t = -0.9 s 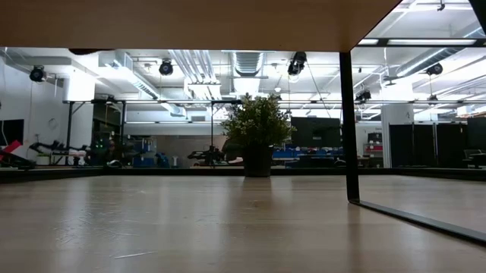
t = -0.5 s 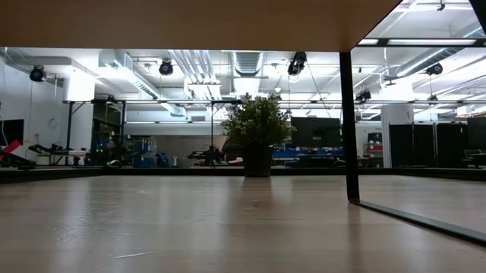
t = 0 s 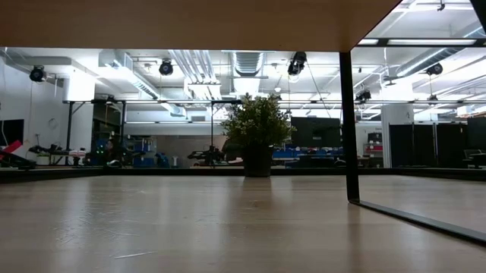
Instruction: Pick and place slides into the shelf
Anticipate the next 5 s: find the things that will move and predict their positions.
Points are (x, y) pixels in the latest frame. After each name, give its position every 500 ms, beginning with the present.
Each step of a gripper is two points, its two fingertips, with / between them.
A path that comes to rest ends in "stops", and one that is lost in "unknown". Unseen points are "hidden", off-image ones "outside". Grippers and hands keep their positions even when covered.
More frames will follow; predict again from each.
robot's left gripper: outside outside outside outside outside (111, 28)/(111, 28) (111, 14)/(111, 14) (116, 31)/(116, 31) (119, 44)/(119, 44) (119, 56)/(119, 56) (120, 58)/(120, 58)
robot's right gripper: outside outside outside outside outside outside outside (379, 39)/(379, 39) (372, 68)/(372, 68) (371, 83)/(371, 83) (368, 86)/(368, 86)

